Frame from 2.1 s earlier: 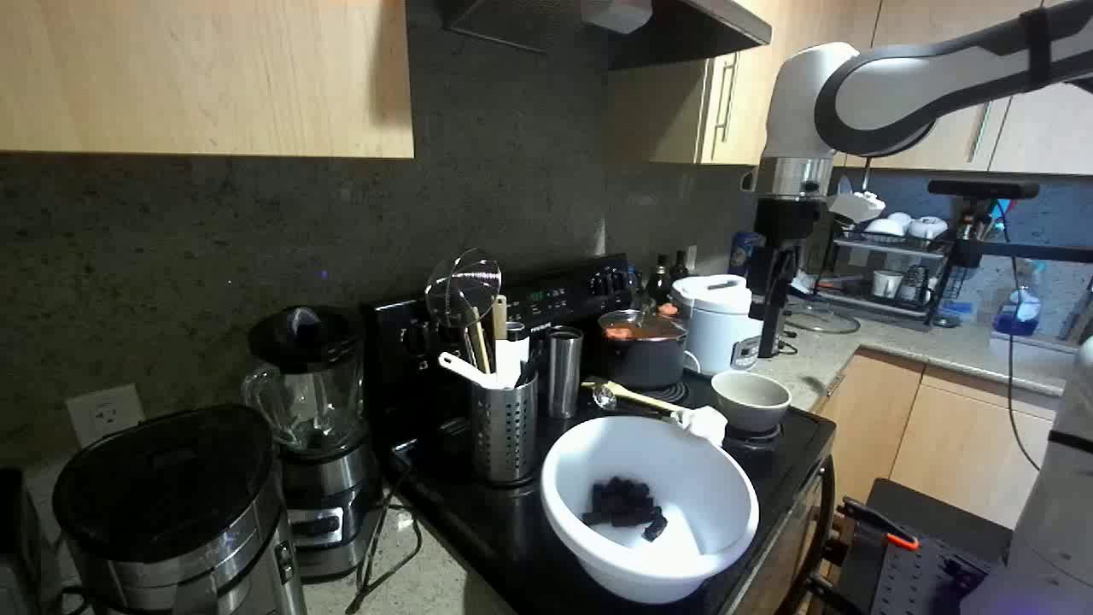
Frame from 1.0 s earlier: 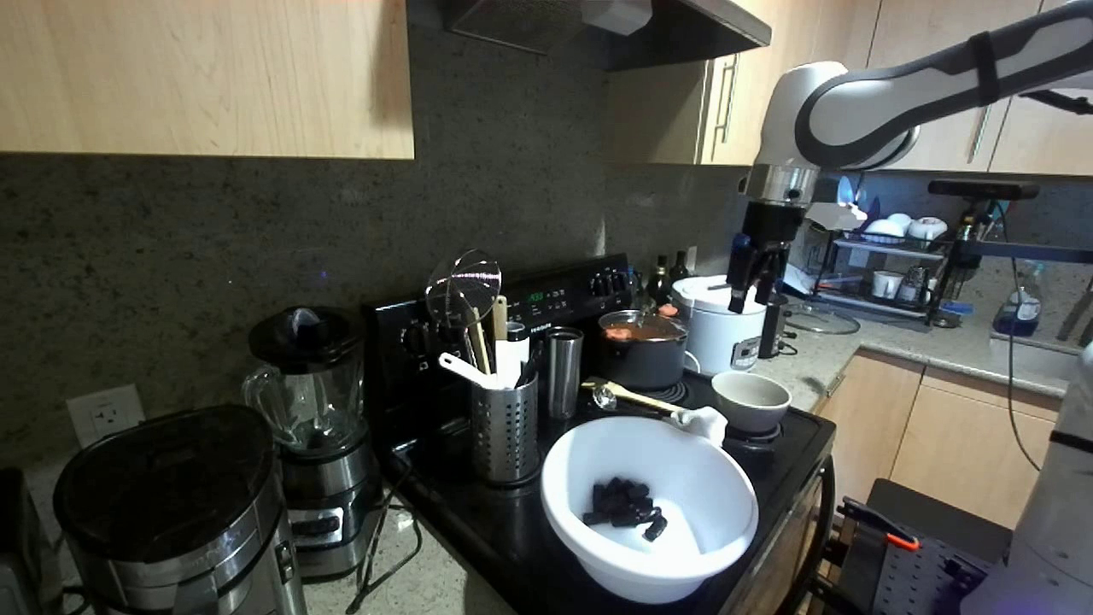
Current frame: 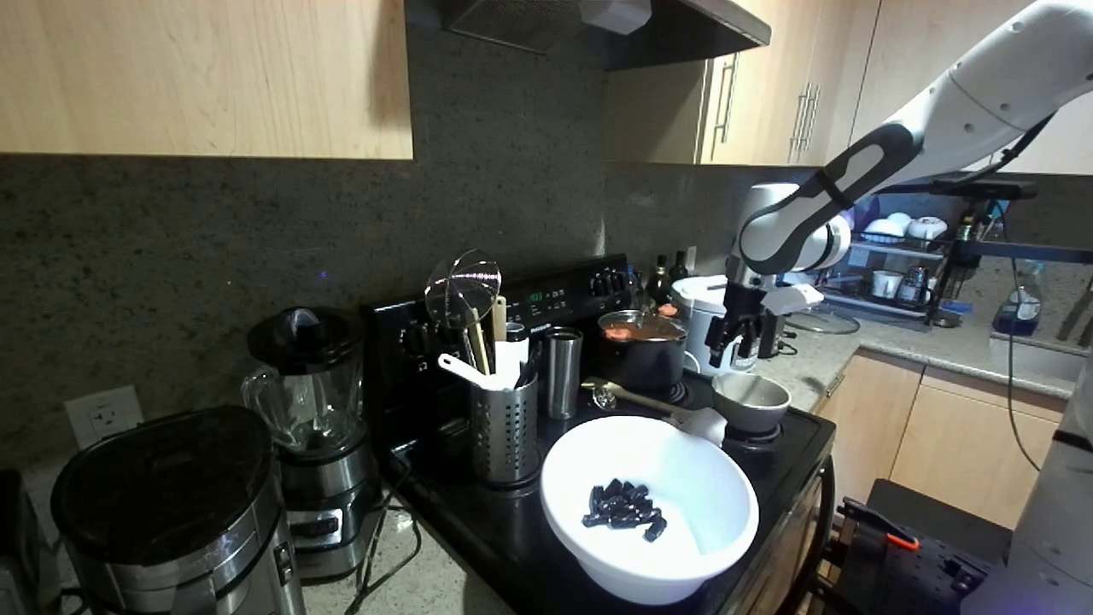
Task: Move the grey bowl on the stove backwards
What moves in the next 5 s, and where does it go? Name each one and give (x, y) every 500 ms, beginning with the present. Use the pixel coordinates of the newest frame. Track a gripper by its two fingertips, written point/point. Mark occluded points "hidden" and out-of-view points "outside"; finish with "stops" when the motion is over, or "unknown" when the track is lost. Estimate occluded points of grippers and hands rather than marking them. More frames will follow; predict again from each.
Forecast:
grey bowl: (750, 400) (750, 400) (750, 400) (751, 401) (751, 401) (740, 385) (725, 363) (696, 366) (662, 379) (639, 379) (618, 376)
gripper: (742, 356)/(717, 365) (748, 383)/(725, 395) (757, 405)/(739, 418) (746, 416)/(740, 420) (736, 408)/(733, 410) (723, 388)/(721, 389) (704, 365)/(701, 367) (679, 374)/(677, 376) (639, 385)/(636, 388) (615, 391)/(612, 393) (592, 381)/(589, 383)

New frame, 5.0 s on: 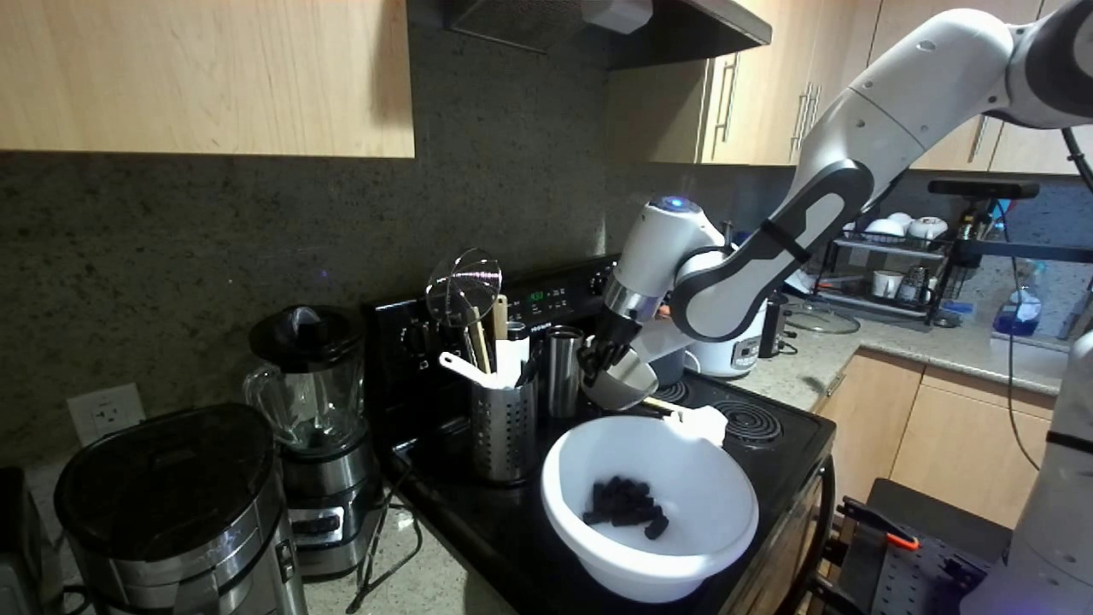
grey bowl: (618, 376) (615, 386) (612, 396) (610, 405) stops
gripper: (592, 381)/(589, 383) (579, 380)/(576, 382) (584, 393)/(580, 395) (586, 404)/(582, 405) (588, 409)/(584, 411) (588, 412)/(584, 414) (588, 415)/(584, 417) (596, 403)/(572, 413) (603, 381)/(568, 394) (634, 342)/(598, 354) (675, 301)/(641, 308)

